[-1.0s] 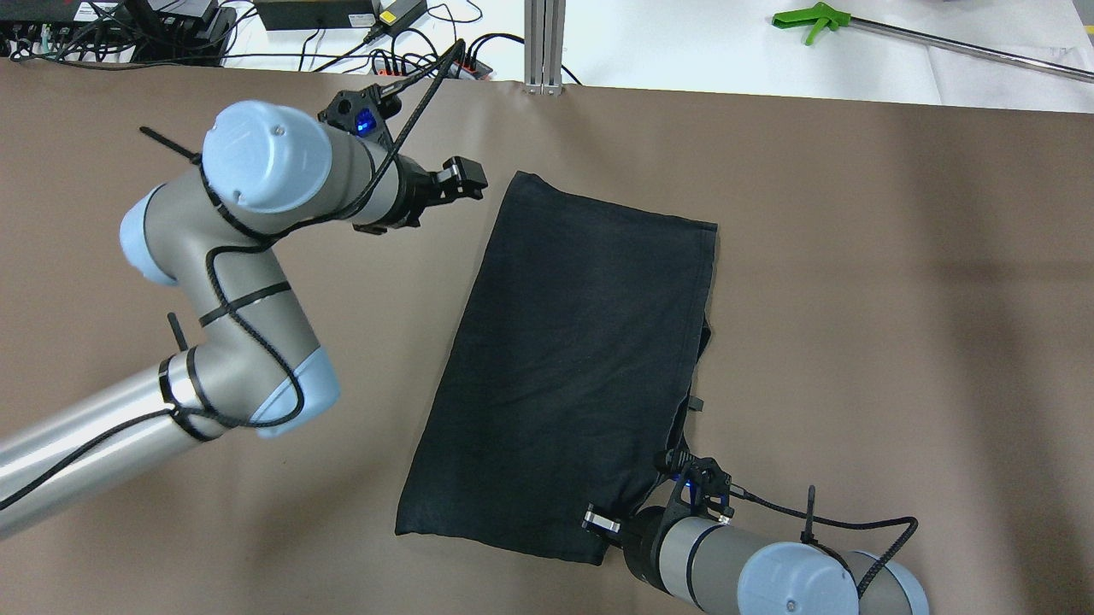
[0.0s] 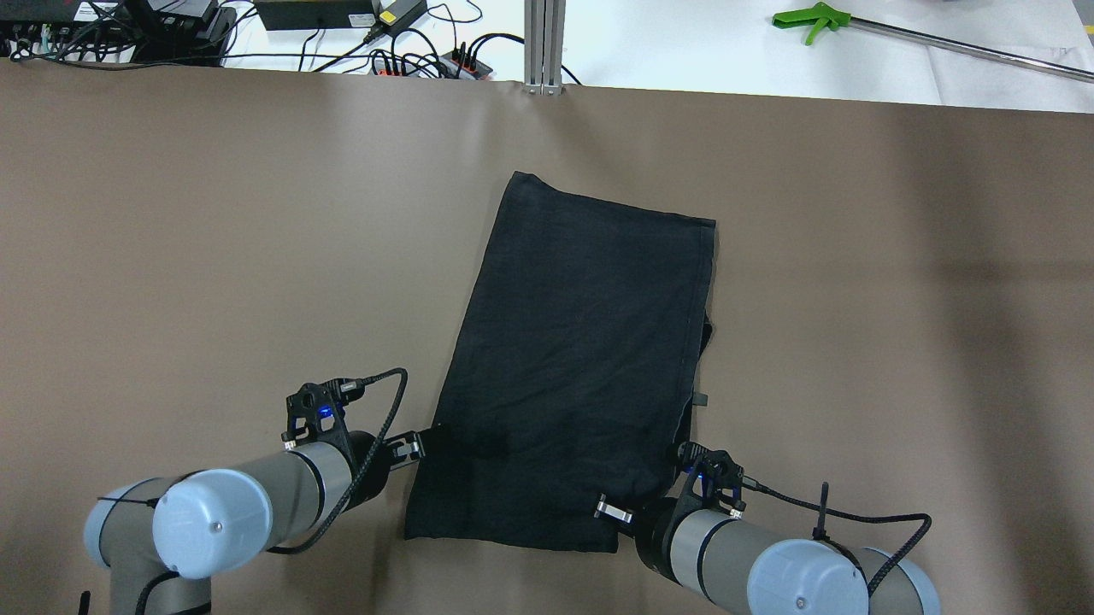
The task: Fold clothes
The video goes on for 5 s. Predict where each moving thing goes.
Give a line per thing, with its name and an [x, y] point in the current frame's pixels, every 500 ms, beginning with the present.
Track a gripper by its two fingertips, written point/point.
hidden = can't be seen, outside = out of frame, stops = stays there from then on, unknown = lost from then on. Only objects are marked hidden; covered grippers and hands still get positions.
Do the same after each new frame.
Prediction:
black garment: [573, 371] [573, 371] [575, 371] [576, 371] [576, 371] [580, 371] [592, 407] [604, 435] [609, 407] [612, 376] [616, 365]
robot's left gripper: [396, 425]/[448, 406] [406, 483]/[459, 469] [398, 509]/[448, 498] [414, 525]/[462, 515] [434, 526]/[467, 519] [459, 520]/[462, 519] [478, 528]/[481, 528] [489, 552]/[491, 552] [504, 488]/[507, 488] [501, 367]/[503, 366] [522, 325]/[524, 324]
robot's right gripper: [598, 505]/[602, 507] [602, 503]/[606, 504] [609, 499]/[613, 501] [613, 496]/[617, 497] [613, 497]/[617, 499] [628, 503]/[632, 505] [641, 573]/[645, 574] [647, 596]/[651, 598] [652, 473]/[656, 475] [674, 394]/[678, 397] [669, 344]/[673, 347]

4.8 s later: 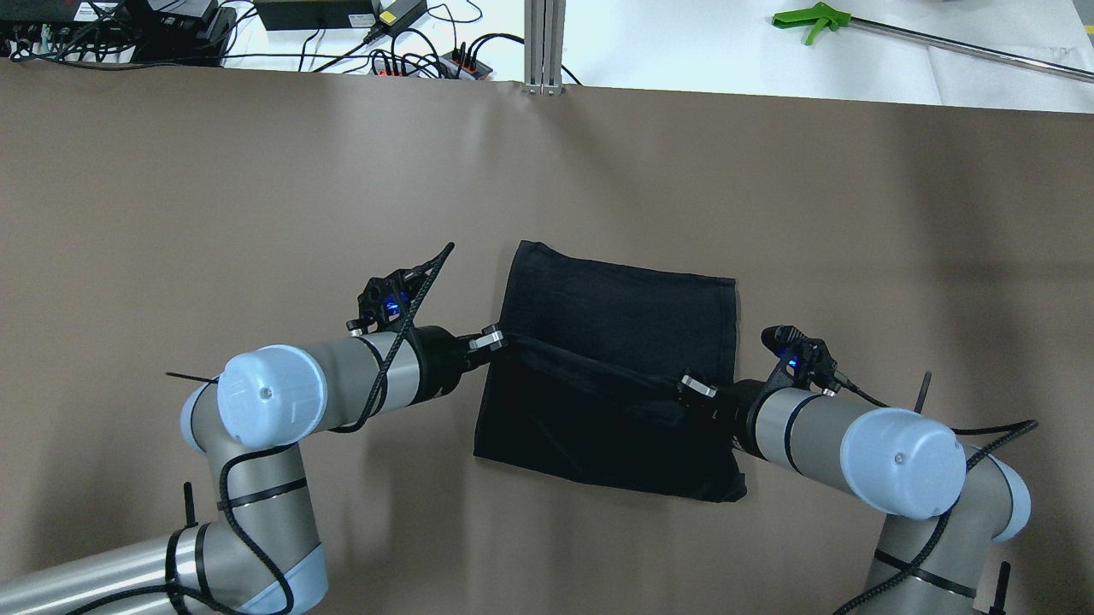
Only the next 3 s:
black garment: [614, 374] [618, 356] [624, 337] [626, 329] stops
robot's left gripper: [517, 337]/[520, 335] [520, 320]/[522, 319] [522, 306]/[525, 305] [522, 295]/[532, 289] [475, 257]/[518, 236] [443, 228]/[491, 204] [392, 207]/[440, 187]
robot's right gripper: [676, 368]/[679, 371] [672, 321]/[676, 324] [671, 290]/[675, 293] [672, 270]/[684, 279] [651, 249]/[695, 283] [618, 290]/[668, 316] [708, 252]/[767, 254]

